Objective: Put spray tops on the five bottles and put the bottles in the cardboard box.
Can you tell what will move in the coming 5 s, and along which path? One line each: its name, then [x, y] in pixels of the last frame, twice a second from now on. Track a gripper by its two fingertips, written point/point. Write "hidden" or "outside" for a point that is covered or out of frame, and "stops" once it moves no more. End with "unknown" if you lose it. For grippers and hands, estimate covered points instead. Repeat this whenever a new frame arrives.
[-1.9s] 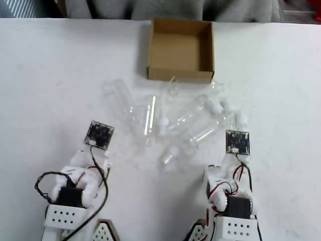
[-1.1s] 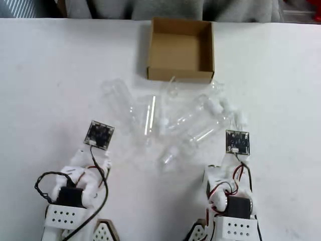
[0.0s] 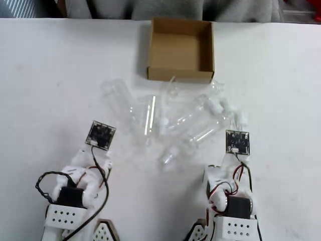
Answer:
clear plastic bottle: [123, 104] [123, 104] [123, 104] [123, 104] [123, 104] [123, 104] [121, 103] [113, 109] [111, 139] [115, 157] [119, 171]
left gripper: [100, 167]/[94, 166] [103, 133]/[94, 132] [95, 99]/[84, 102] [117, 85]/[104, 92] [125, 78]/[112, 87] [133, 82]/[110, 92] [136, 92]/[108, 101] [129, 118]/[104, 116] [120, 149]/[101, 136] [118, 165]/[97, 142] [109, 163]/[95, 145]

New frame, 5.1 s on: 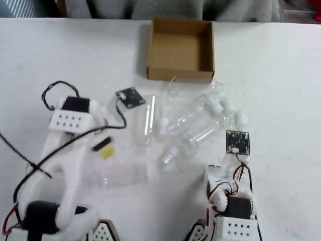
clear plastic bottle: [119, 175] [120, 171] [120, 166] [121, 156] [122, 145] [115, 146] [103, 155] [102, 155] [102, 155] [103, 156] [111, 153]
left gripper: [105, 159]/[94, 146] [107, 183]/[103, 172] [112, 183]/[107, 171] [114, 161]/[107, 157] [116, 140]/[107, 143] [116, 129]/[101, 137] [114, 126]/[91, 138] [110, 135]/[86, 145] [109, 144]/[84, 152] [113, 149]/[87, 155] [128, 145]/[100, 144]

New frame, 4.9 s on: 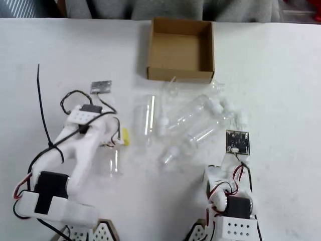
clear plastic bottle: [111, 154] [111, 150] [115, 149] [115, 149] [111, 145] [99, 140] [95, 139] [92, 140] stops
left gripper: [127, 146]/[99, 145] [130, 144]/[102, 138] [138, 142]/[102, 136] [137, 142]/[104, 137] [127, 141]/[104, 135] [114, 134]/[89, 131] [109, 134]/[85, 130] [109, 135]/[84, 129] [110, 136]/[86, 128] stops
right gripper: [212, 166]/[217, 167] [212, 166]/[217, 167] [212, 166]/[217, 167] [212, 166]/[217, 167] [213, 164]/[218, 165] [214, 155]/[219, 155] [208, 142]/[214, 140] [203, 147]/[208, 142] [192, 162]/[194, 153] [183, 164]/[184, 152] [178, 162]/[178, 148]

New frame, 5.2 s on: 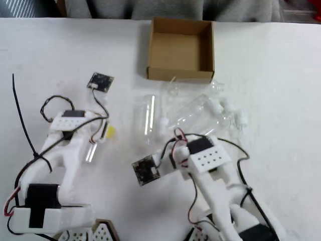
right gripper: [176, 162]/[176, 147] [175, 160]/[174, 147] [174, 157]/[173, 147] [175, 153]/[174, 145] [191, 139]/[193, 131] [242, 132]/[249, 129] [284, 158]/[292, 158] [291, 169]/[298, 167] [291, 169]/[297, 164] [287, 164]/[293, 160] [281, 156]/[288, 153]

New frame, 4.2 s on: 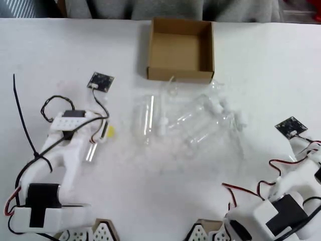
clear plastic bottle: [93, 142] [92, 143] [92, 144] [92, 145] [96, 134] [100, 124] [108, 120] [119, 123] stops
white spray top: hidden hidden hidden hidden [214, 77] [174, 56] [138, 44] [137, 46] [140, 56] [140, 65] [130, 76]
left gripper: [111, 137]/[87, 128] [111, 137]/[87, 129] [111, 137]/[87, 129] [111, 137]/[86, 130] [114, 118]/[89, 115] [118, 109]/[92, 108] [126, 109]/[101, 107] [136, 115]/[112, 110] stops
right gripper: [290, 169]/[296, 164] [284, 161]/[291, 157] [279, 153]/[287, 150] [273, 145]/[282, 143] [215, 91]/[231, 90] [162, 55]/[181, 53] [126, 39]/[146, 36] [125, 40]/[145, 39] [128, 49]/[148, 49] [128, 60]/[147, 59] [119, 71]/[137, 70]

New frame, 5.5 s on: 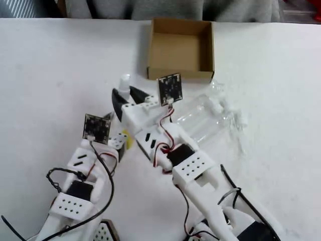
clear plastic bottle: [120, 124] [120, 124] [120, 124] [120, 124] [120, 124] [120, 125] [120, 126] [120, 127] [119, 122] [117, 107] [112, 112]
white spray top: [124, 91] [124, 97] [124, 102] [124, 104] [123, 103] [124, 104] [123, 104] [122, 104] [120, 100] [115, 85] [108, 86]
left gripper: [138, 117]/[113, 112] [138, 117]/[113, 112] [138, 117]/[113, 112] [138, 117]/[113, 112] [138, 117]/[113, 112] [138, 119]/[113, 114] [137, 120]/[113, 115] [137, 121]/[113, 115] [136, 115]/[111, 109] [134, 95]/[109, 91] [129, 97]/[103, 96]
right gripper: [114, 88]/[130, 86] [114, 95]/[130, 91] [114, 100]/[132, 94] [120, 98]/[147, 89] [148, 81]/[158, 79] [145, 83]/[150, 82] [139, 87]/[143, 86] [133, 90]/[138, 89] [183, 84]/[187, 84] [210, 91]/[215, 91] [217, 87]/[221, 87]

